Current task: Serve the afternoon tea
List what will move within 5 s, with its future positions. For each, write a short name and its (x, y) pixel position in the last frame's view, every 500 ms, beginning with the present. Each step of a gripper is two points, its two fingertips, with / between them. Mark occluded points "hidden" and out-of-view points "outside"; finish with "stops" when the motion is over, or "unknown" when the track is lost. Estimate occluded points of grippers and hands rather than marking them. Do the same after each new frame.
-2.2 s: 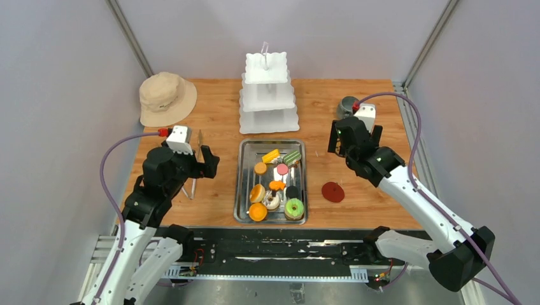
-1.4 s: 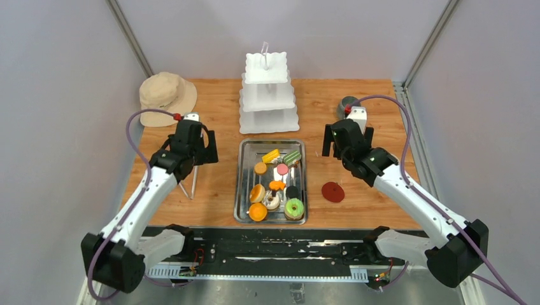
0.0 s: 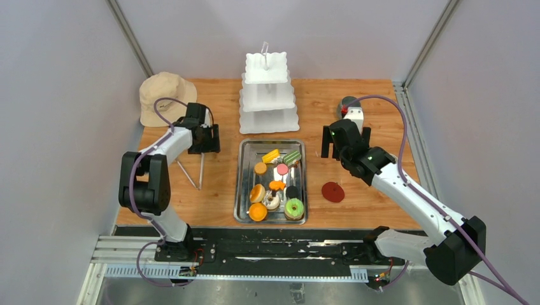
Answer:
metal tongs: (190, 155) (194, 155) (197, 155) (197, 155) (197, 155) (197, 155) (197, 151) (201, 148) (204, 146) stops
robot's left gripper: (200, 153)/(218, 151) (202, 153)/(213, 153) (206, 152)/(220, 154) (187, 162)/(211, 158) (187, 169)/(210, 162) (189, 174)/(211, 166) (188, 167)/(210, 160) (197, 163)/(208, 160) (192, 156)/(213, 157) (194, 155)/(215, 156) (201, 156)/(209, 156)
robot's right gripper: (328, 146)/(354, 147) (329, 148)/(354, 149) (331, 151)/(357, 152) (330, 153)/(355, 153) (329, 155)/(355, 155) stops

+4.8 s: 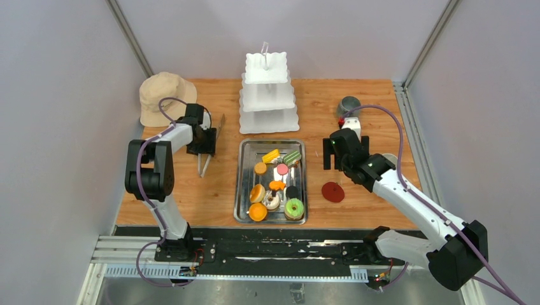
metal tongs: (207, 145) (205, 144) (221, 158) (234, 166) (242, 161) (245, 160) (245, 159) (242, 159) (242, 176) (240, 187) (240, 188)
robot's left gripper: (199, 155)/(213, 155) (201, 147)/(202, 147) (216, 158)/(219, 159) (226, 171)/(236, 177) (227, 163)/(236, 170) (236, 160)/(243, 167) (234, 159)/(242, 168) (232, 158)/(240, 166) (237, 160)/(244, 168) (233, 158)/(241, 165) (228, 164)/(241, 173)

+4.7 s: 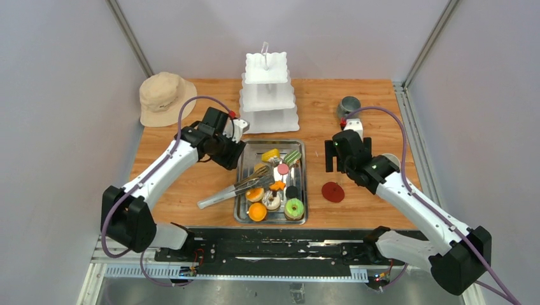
metal tongs: (240, 188) (240, 188) (240, 188) (240, 188) (230, 176) (217, 167) (203, 161) (203, 160) stops
robot's left gripper: (226, 160)/(237, 167) (230, 173)/(243, 182) (228, 180)/(240, 185) (236, 183)/(239, 184) (236, 172)/(236, 172) (200, 160)/(201, 160) (193, 154)/(197, 153) (181, 149)/(205, 144) (190, 170)/(213, 165) (195, 169)/(217, 165) (203, 164)/(214, 162)

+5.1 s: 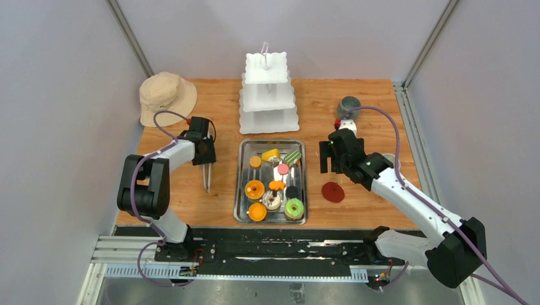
metal tongs: (207, 158) (209, 152) (225, 167) (233, 159) (236, 161) (238, 164) stops
robot's left gripper: (204, 163)/(213, 161) (212, 158)/(215, 158) (224, 171)/(227, 173) (228, 160)/(234, 165) (228, 165)/(233, 171) (229, 164)/(234, 171) (230, 167)/(234, 174) (233, 168)/(238, 176) (233, 169)/(238, 177) (234, 170)/(239, 179) (233, 167)/(238, 173)

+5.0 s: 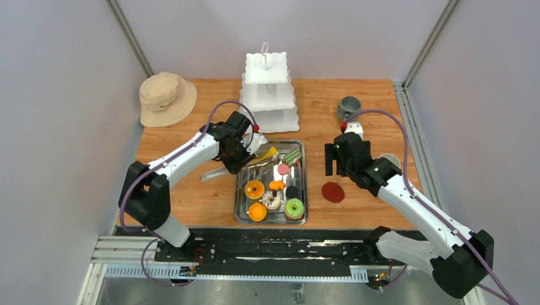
metal tongs: (240, 165) (237, 153) (234, 128) (231, 109) (228, 92) (231, 86) (238, 85) (242, 84) (243, 85) (226, 90) (231, 137)
yellow cake slice: (269, 154) (266, 136) (261, 101) (252, 77) (242, 57) (244, 53) (250, 54) (253, 56) (255, 61) stops
robot's left gripper: (233, 167)/(238, 173) (228, 156)/(233, 162) (224, 136)/(231, 143) (213, 114)/(221, 118) (217, 96)/(225, 98) (225, 95)/(234, 97) (232, 93)/(240, 95) (234, 92)/(243, 94) (234, 92)/(245, 94) (221, 91)/(232, 93) (219, 137)/(229, 142)

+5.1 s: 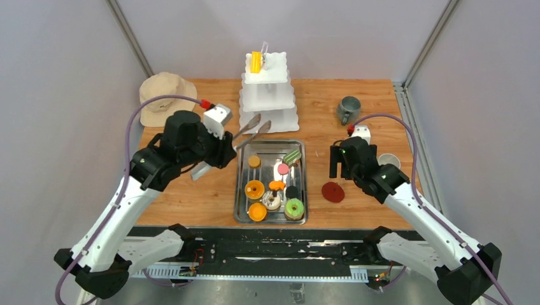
metal tongs: (232, 147) (259, 162) (268, 165) (269, 165) (269, 165) (262, 148) (261, 103) (261, 97) (261, 96) (259, 94) (243, 120)
green striped cake slice: (292, 158) (292, 158) (292, 157) (292, 157) (292, 156) (287, 132) (285, 74) (280, 68) (274, 69) stops
robot's left gripper: (228, 148)/(238, 154) (257, 162)/(265, 169) (259, 162)/(269, 170) (260, 164)/(270, 173) (262, 167)/(268, 172) (254, 150)/(261, 156) (253, 103)/(262, 107) (252, 96)/(261, 99) (254, 97)/(265, 99) (253, 94)/(265, 97) (235, 119)/(248, 123)

